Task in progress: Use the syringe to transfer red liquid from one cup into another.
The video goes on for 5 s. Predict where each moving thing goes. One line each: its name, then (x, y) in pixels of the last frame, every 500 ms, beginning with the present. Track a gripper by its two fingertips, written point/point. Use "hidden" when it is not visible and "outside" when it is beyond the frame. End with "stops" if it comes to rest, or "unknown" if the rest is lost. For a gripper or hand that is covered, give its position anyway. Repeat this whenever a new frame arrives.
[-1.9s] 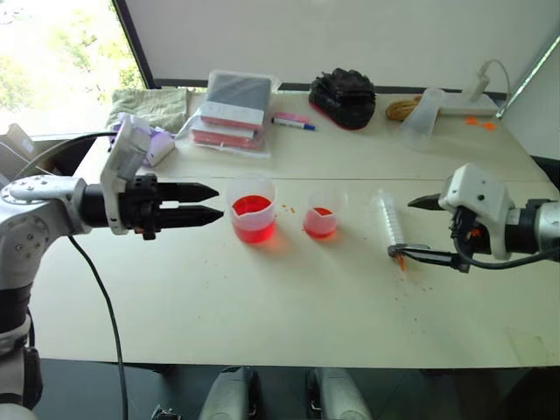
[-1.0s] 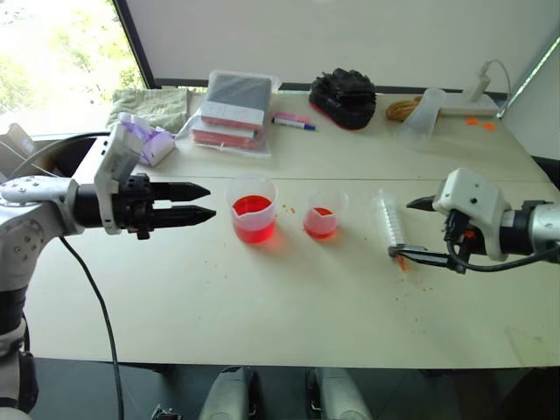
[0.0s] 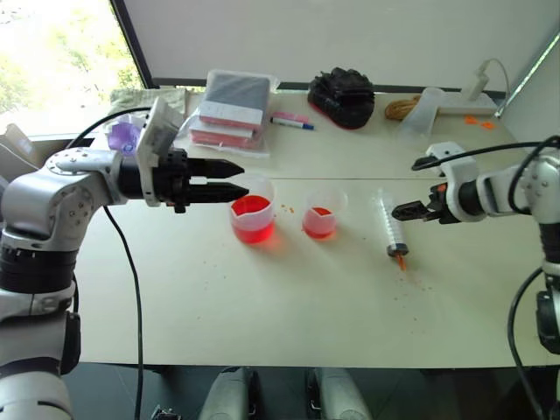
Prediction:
clear syringe with orange tip: (392, 227) (392, 227) (391, 226) (381, 154) (316, 60) (241, 90) (240, 157) (243, 177) stops
left gripper: (245, 171)/(249, 192) (244, 176)/(250, 198) (234, 181)/(239, 204) (220, 153)/(228, 176) (209, 131)/(218, 153) (189, 131)/(200, 154) (196, 129)/(207, 151) (209, 141)/(219, 164) (210, 149)/(219, 167) (230, 147)/(240, 164) (244, 146)/(252, 154)
right gripper: (398, 209)/(391, 214) (382, 209)/(371, 220) (384, 211)/(375, 222) (378, 149)/(369, 158) (330, 60)/(298, 63) (255, 89)/(220, 98) (251, 150)/(224, 162) (253, 170)/(230, 181) (254, 172)/(231, 183) stops

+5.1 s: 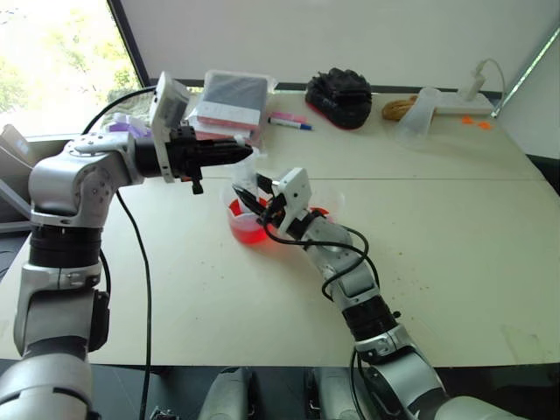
clear syringe with orange tip: (245, 179) (248, 178) (250, 177) (248, 177) (246, 177) (242, 178) (241, 178) (243, 176) (257, 135) (319, 102) (333, 134)
left gripper: (247, 146)/(254, 151) (250, 144)/(259, 149) (255, 137)/(263, 144) (252, 136)/(261, 142) (250, 134)/(258, 141) (248, 133)/(255, 144) (230, 131)/(241, 149) (199, 130)/(212, 148) (207, 119)/(221, 135) (244, 116)/(256, 132) (280, 102)/(290, 121)
right gripper: (255, 174)/(233, 185) (258, 173)/(235, 183) (261, 171)/(237, 181) (259, 173)/(235, 183) (256, 175)/(233, 185) (254, 178)/(230, 187) (252, 178)/(229, 189) (254, 176)/(231, 186) (270, 137)/(242, 148) (329, 113)/(299, 114) (347, 136)/(316, 143)

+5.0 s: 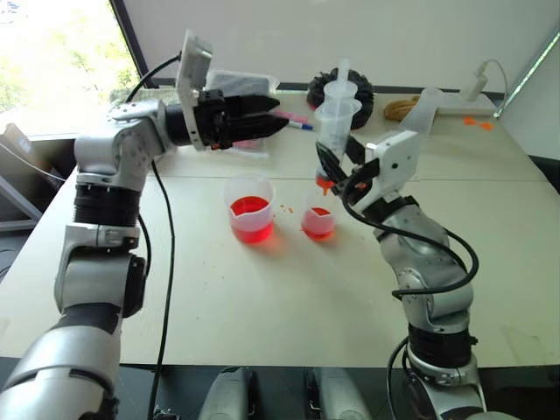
clear syringe with orange tip: (333, 134) (333, 145) (336, 150) (339, 154) (333, 157) (332, 160) (333, 160) (333, 159) (333, 144) (365, 93) (403, 170)
left gripper: (280, 102)/(290, 121) (323, 83)/(331, 100) (338, 81)/(342, 98) (343, 93)/(347, 102) (338, 104)/(341, 112) (337, 113)/(341, 120) (339, 114)/(343, 129) (332, 108)/(339, 127) (270, 107)/(280, 123) (251, 168)/(255, 190) (252, 189)/(257, 213)
right gripper: (347, 136)/(316, 143) (346, 146)/(316, 151) (347, 150)/(318, 155) (351, 153)/(322, 157) (347, 155)/(317, 160) (346, 157)/(316, 162) (347, 158)/(317, 162) (347, 157)/(316, 162) (347, 145)/(315, 150) (369, 98)/(346, 100) (399, 166)/(387, 172)

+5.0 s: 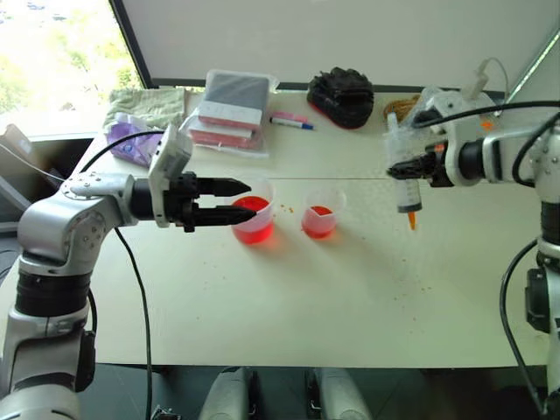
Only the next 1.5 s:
clear syringe with orange tip: (403, 170) (396, 228) stops
right gripper: (399, 166)/(387, 172) (391, 211)/(381, 223) (383, 210)/(372, 221) (387, 195)/(380, 203)

